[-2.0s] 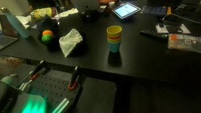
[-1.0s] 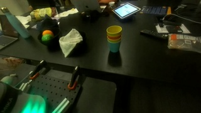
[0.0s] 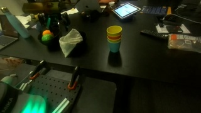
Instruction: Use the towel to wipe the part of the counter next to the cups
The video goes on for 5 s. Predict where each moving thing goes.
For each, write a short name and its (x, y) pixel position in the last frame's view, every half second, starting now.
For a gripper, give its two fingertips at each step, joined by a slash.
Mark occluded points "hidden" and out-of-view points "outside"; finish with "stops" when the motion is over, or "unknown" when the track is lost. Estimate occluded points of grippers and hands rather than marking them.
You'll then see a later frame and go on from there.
white towel: (70, 42) (70, 42) (73, 40) (73, 40) (73, 40) (73, 40) (73, 40) (72, 40) (71, 38) (71, 33) (71, 23)
black bowl: (74, 41) (75, 41) (77, 40) (77, 40) (77, 40) (77, 40) (77, 40) (76, 39) (74, 38) (74, 36) (74, 35)
gripper: (67, 31)/(53, 32) (73, 36)/(61, 38) (76, 33)/(64, 35) (75, 31)/(63, 33) (80, 33)/(68, 35) (80, 36)/(68, 38) (81, 37)/(70, 41) (79, 40)/(72, 42) (75, 38)/(73, 39) (74, 32)/(72, 33) (73, 17)/(71, 18)

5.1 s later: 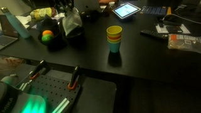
white towel: (72, 21) (86, 18) (98, 29) (96, 42) (93, 46) (95, 45) (98, 39) (96, 43) (94, 48) (89, 52) (88, 46)
gripper: (74, 15)/(72, 17) (90, 10)/(87, 12) (103, 22)/(100, 24) (99, 37)/(96, 37) (96, 41)/(94, 41) (98, 40)/(95, 41) (100, 35)/(98, 36) (100, 34)/(98, 34) (98, 42)/(96, 43) (93, 48)/(90, 48) (88, 41)/(86, 42)

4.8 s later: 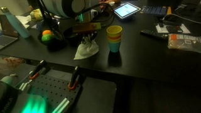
white towel: (87, 50) (90, 41) (97, 37) (101, 43) (88, 52) (66, 56) (71, 55) (85, 47) (94, 41) (95, 29) (83, 20)
gripper: (89, 45)/(87, 45) (90, 36)/(87, 37) (98, 32)/(96, 33) (106, 37)/(104, 38) (92, 47)/(89, 48) (64, 51)/(62, 51) (69, 50)/(66, 50) (86, 43)/(84, 44) (94, 37)/(92, 38) (94, 24)/(93, 25) (82, 15)/(80, 16)

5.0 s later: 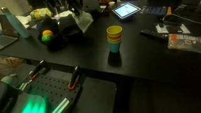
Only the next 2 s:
white towel: (83, 20) (77, 32) (73, 37) (71, 35) (71, 35)
gripper: (82, 15)/(80, 16) (76, 26)/(74, 28) (72, 35)/(70, 36) (74, 29)/(68, 32) (73, 23)/(61, 26)

